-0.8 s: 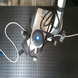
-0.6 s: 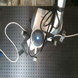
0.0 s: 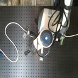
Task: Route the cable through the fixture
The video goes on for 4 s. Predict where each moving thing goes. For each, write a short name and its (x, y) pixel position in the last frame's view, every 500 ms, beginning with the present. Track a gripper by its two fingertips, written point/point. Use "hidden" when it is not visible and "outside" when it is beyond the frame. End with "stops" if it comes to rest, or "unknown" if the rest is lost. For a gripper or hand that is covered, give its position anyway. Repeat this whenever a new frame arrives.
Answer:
robot's right gripper: (44, 38)/(44, 37) (43, 34)/(43, 34) (41, 30)/(42, 30) (41, 31)/(42, 31) (43, 31)/(43, 31) (41, 32)/(42, 32) (41, 33)/(42, 33) (41, 32)/(42, 32) (40, 32)/(41, 32)

